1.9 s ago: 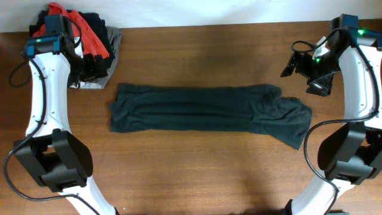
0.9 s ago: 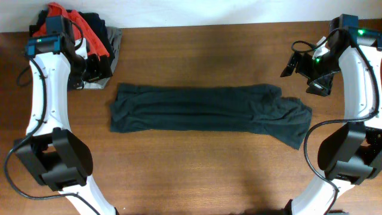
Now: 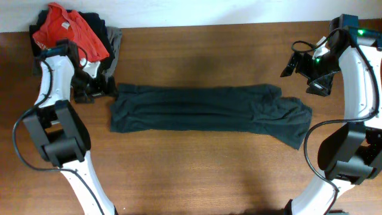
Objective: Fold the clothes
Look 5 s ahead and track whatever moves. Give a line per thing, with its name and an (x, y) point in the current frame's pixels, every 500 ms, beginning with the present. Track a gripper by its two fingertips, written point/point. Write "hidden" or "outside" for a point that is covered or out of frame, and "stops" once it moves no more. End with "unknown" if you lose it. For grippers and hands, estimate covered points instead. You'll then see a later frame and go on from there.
dark green shirt: (213, 111) (213, 111) (213, 111) (213, 111) (213, 111) (213, 111) (214, 111) (214, 111) (201, 111) (192, 112) (193, 111)
robot's left gripper: (96, 102)/(119, 97) (100, 103)/(122, 98) (103, 104)/(124, 98) (106, 104)/(126, 98) (112, 105)/(130, 98) (121, 107)/(138, 101) (126, 109)/(137, 105) (130, 110)/(131, 109) (117, 112)/(118, 112) (96, 103)/(97, 103) (106, 99)/(108, 99)

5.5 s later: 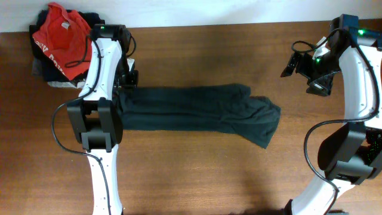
robot's left gripper: (121, 97)/(131, 97) (129, 97)/(142, 96) (141, 88)/(149, 88) (98, 80)/(98, 80) (111, 107)/(111, 107) (137, 108)/(137, 108) (143, 99)/(143, 99) (133, 76)/(133, 76) (141, 81)/(141, 81) (144, 83)/(144, 83) (136, 78)/(136, 78)

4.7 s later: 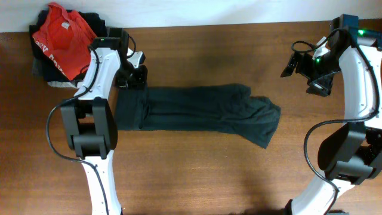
dark green shirt: (195, 110) (195, 110) (195, 110) (195, 110) (195, 110) (195, 110) (195, 110) (195, 110) (196, 110) (197, 110) (203, 110)
robot's left gripper: (143, 87)/(143, 87) (134, 86)/(134, 86) (140, 107)/(140, 107) (142, 117)/(142, 117) (132, 87)/(139, 86) (105, 91)/(125, 87) (105, 97)/(122, 92) (105, 103)/(119, 96) (113, 102)/(125, 95) (120, 105)/(131, 97) (134, 103)/(140, 100)

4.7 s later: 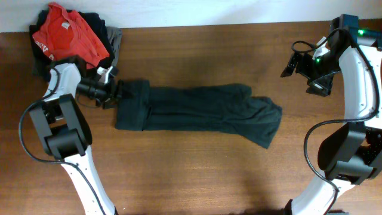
dark green shirt: (198, 110) (207, 110) (191, 109) (177, 108) (172, 108) (176, 108) (177, 108) (176, 108) (181, 108) (188, 109) (188, 109)
robot's left gripper: (126, 104)/(137, 97) (138, 104)/(138, 104) (136, 104)/(136, 104) (98, 93)/(98, 93) (113, 89)/(114, 89) (130, 90)/(130, 90) (103, 93)/(104, 93) (107, 92)/(108, 92) (128, 91)/(139, 92) (145, 92)/(163, 95) (165, 94)/(167, 94)

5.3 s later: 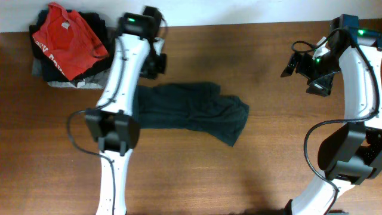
robot's left gripper: (149, 75)/(150, 75) (129, 99)/(129, 99) (149, 109)/(149, 109) (141, 84)/(141, 84) (142, 74)/(142, 74) (137, 75)/(137, 75) (144, 83)/(144, 83) (153, 85)/(153, 85) (138, 75)/(164, 73) (114, 74)/(141, 70) (94, 78)/(121, 71)

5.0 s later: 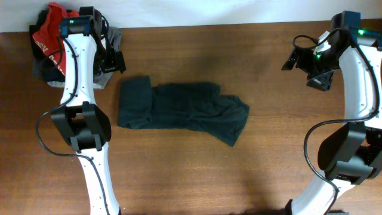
dark green shirt: (182, 107) (182, 107) (182, 107) (181, 107) (180, 107) (194, 108) (208, 108) (222, 109) (225, 105) (218, 105) (208, 107)
robot's right gripper: (283, 68)/(307, 83) (283, 100)/(309, 113) (268, 96)/(289, 110) (250, 105)/(265, 120) (222, 111)/(238, 124) (218, 111)/(227, 119) (225, 115)/(226, 115) (272, 119)/(272, 119) (267, 95)/(268, 95) (229, 98)/(230, 98) (215, 92)/(216, 92)

